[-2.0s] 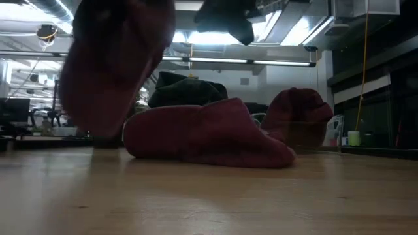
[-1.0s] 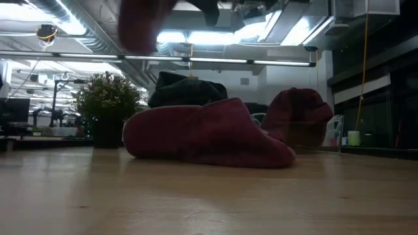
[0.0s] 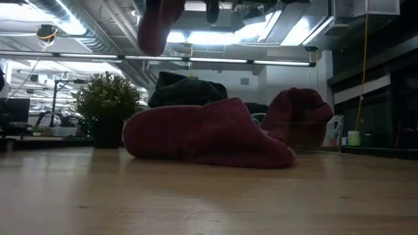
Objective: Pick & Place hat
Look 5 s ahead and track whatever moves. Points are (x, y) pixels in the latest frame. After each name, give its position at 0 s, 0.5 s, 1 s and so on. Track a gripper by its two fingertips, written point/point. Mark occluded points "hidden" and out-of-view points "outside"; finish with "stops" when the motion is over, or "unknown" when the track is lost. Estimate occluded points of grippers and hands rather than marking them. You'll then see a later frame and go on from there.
maroon baseball cap: (160, 14) (164, 20) (176, 30) (191, 41) (199, 33) (203, 27) (204, 27) (204, 34) (204, 33) (197, 32) (191, 31)
robot's left gripper: outside outside outside outside outside (196, 2)/outside (183, 21)/(186, 21) outside (204, 3)/outside (200, 14)/(206, 6) outside
robot's right gripper: outside outside (184, 3)/(184, 4) (206, 34)/(206, 35) (210, 1)/(210, 1) outside outside (212, 4)/(212, 5) (211, 3)/(211, 3) (211, 2)/(211, 3) outside/(212, 4)

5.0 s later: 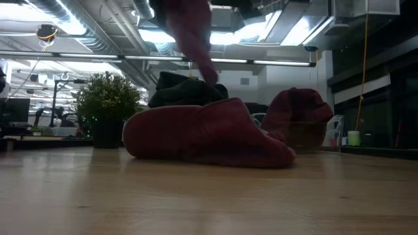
maroon baseball cap: (191, 31) (174, 11) (182, 6) (185, 4) hidden hidden (199, 10) (199, 17) (209, 18) (217, 16) (209, 17)
robot's left gripper: outside outside outside outside outside outside outside outside (200, 3)/outside (210, 0)/outside outside
robot's right gripper: outside/(212, 4) outside outside outside outside outside outside outside outside outside outside

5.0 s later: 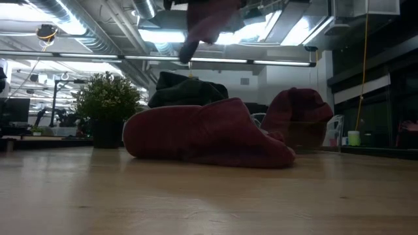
maroon baseball cap: (209, 17) (183, 20) (184, 20) (190, 18) (187, 23) (221, 37) (254, 50) (285, 64) (293, 74) (293, 86) (292, 92)
robot's left gripper: outside outside outside outside outside (193, 5)/outside (193, 9)/outside (193, 9)/outside (193, 9)/outside (193, 9)/outside (191, 13)/(191, 2)
robot's right gripper: outside outside outside outside outside outside (251, 19)/(252, 19) (278, 40)/(278, 39) (288, 52)/(288, 52) (287, 66)/(287, 66) (290, 75)/(290, 75)

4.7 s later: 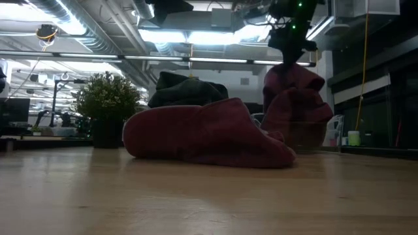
maroon baseball cap: (291, 91) (292, 93) (293, 96) (293, 100) (293, 103) (294, 104) (294, 104) (298, 106) (301, 105) stops
robot's left gripper: (192, 10)/outside (191, 14)/(191, 4) (190, 16)/(190, 7) (189, 18)/(189, 9) (189, 20)/(189, 12) (188, 21)/(189, 13) (185, 25)/(186, 17) (184, 27)/(185, 20) stops
robot's right gripper: (286, 72)/(286, 72) (288, 76)/(289, 76) (283, 75)/(283, 75) (285, 95)/(285, 95) (280, 83)/(280, 83) (278, 81)/(278, 81) (286, 88)/(286, 88) (293, 93)/(294, 93) (303, 93)/(303, 93) (307, 92)/(308, 93) (303, 81)/(306, 90)

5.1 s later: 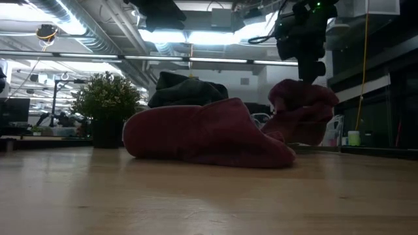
maroon baseball cap: (302, 103) (302, 101) (307, 110) (311, 116) stops
maroon baseball cap: (208, 134) (208, 134) (208, 134) (208, 134) (208, 134) (208, 134) (208, 134) (208, 136) (212, 134) (204, 75) (199, 39)
robot's left gripper: (184, 29)/(185, 21) (184, 29)/(185, 21) (184, 29)/(185, 21) (183, 29)/(185, 22) (187, 15)/(185, 4) (177, 30)/(170, 19) (160, 78)/(147, 71) (147, 124)/(125, 117) (147, 128)/(145, 128) (141, 73)/(140, 73) outside
robot's right gripper: (302, 79)/(306, 89) (271, 67)/(274, 71) (304, 106)/(305, 106) (302, 104)/(302, 105) (293, 35)/(293, 36) (288, 17)/(288, 29) (263, 33)/(265, 49) (252, 42)/(255, 58) (252, 42)/(255, 58) (248, 36)/(251, 53) outside

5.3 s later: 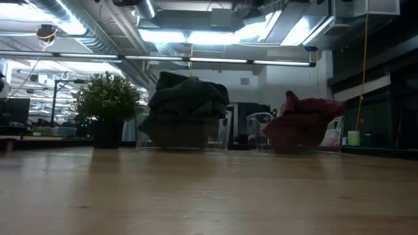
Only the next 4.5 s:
maroon baseball cap: hidden hidden (199, 20) (202, 18) (204, 16) (206, 13) (206, 10) (210, 4) hidden (234, 10)
robot's right gripper: outside outside outside outside/(234, 12) (224, 2)/(232, 16) (221, 8)/(229, 19) (221, 4)/(221, 6) outside outside outside

